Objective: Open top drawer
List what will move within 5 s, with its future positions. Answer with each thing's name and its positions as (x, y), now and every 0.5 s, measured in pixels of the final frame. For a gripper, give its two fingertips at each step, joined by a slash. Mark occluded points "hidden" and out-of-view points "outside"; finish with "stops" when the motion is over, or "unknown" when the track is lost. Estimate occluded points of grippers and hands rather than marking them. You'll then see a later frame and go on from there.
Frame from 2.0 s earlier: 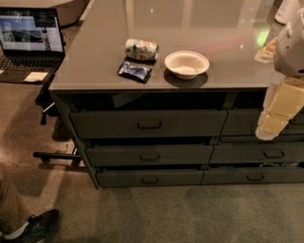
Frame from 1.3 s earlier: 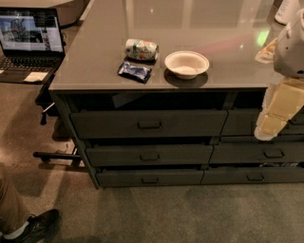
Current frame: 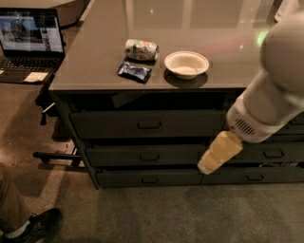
robot gripper: (204, 171)/(202, 166) (190, 168)/(189, 163) (187, 160)/(185, 155) (182, 149)/(181, 144) (169, 126)/(168, 122) (166, 117)/(166, 112) (169, 111)/(169, 107) (168, 109)/(168, 105) (167, 109)/(167, 105) (168, 115)/(168, 111) (170, 116)/(171, 111)

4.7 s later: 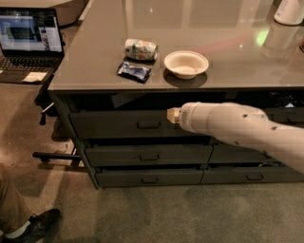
robot gripper: (168, 117)/(168, 112) (171, 115)/(172, 111) (170, 109)/(172, 105) (167, 104)/(169, 99) (165, 105)/(167, 101) (165, 107)/(166, 102) (165, 107)/(166, 103) (165, 107)/(166, 103) (166, 108)/(167, 104) (168, 112)/(168, 107) (169, 118)/(170, 113)

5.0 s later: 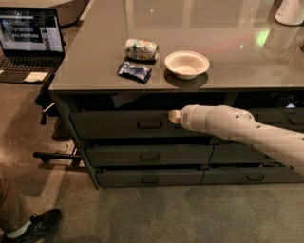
robot gripper: (169, 118)/(170, 113) (170, 110)/(171, 106) (169, 107)/(170, 103) (166, 107)/(167, 103) (165, 107)/(166, 103) stops

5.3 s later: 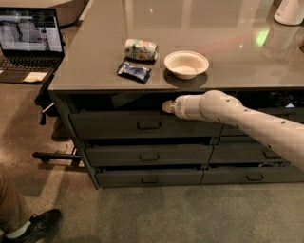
robot gripper: (163, 108)/(164, 104) (162, 109)/(163, 105) (161, 110)/(162, 105) (160, 112)/(161, 107) (160, 113)/(161, 109) (170, 119)/(171, 114) (174, 122)/(175, 118) (172, 117)/(173, 113) (171, 112)/(171, 108) (167, 113)/(168, 108) (164, 113)/(165, 109)

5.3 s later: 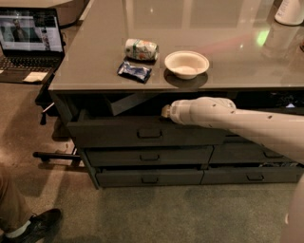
gray drawer with metal handle: (149, 122) (149, 123) (149, 123) (149, 124) (149, 125) (149, 125) (149, 126) (149, 127) stops
robot gripper: (162, 114)/(163, 110) (162, 115)/(163, 111) (164, 113)/(165, 109) (166, 114)/(166, 110) (167, 123)/(166, 119) (167, 124)/(166, 120) (170, 126)/(169, 121) (175, 128)/(173, 124) (179, 130)/(178, 126) (185, 130)/(184, 125) (187, 128)/(186, 124)

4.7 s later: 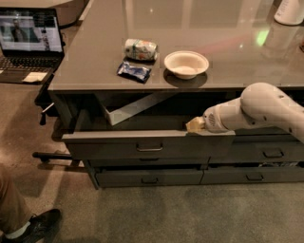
gray drawer with metal handle: (149, 129) (149, 129) (149, 129) (149, 129) (149, 130) (149, 131) (149, 134) (149, 139) (150, 143) (150, 146) (150, 149)
gray rectangular tray: (143, 100) (143, 100) (143, 100) (143, 101) (143, 101) (143, 103) (143, 105) (142, 109) (142, 113) (142, 116) (142, 118)
robot gripper: (188, 130)/(187, 125) (187, 127)/(186, 123) (184, 127)/(183, 123) (180, 128)/(179, 124) (176, 130)/(176, 125) (182, 132)/(181, 128) (188, 137)/(187, 132) (194, 145)/(192, 141) (199, 153)/(198, 149) (203, 156)/(201, 152) (207, 158)/(205, 154)

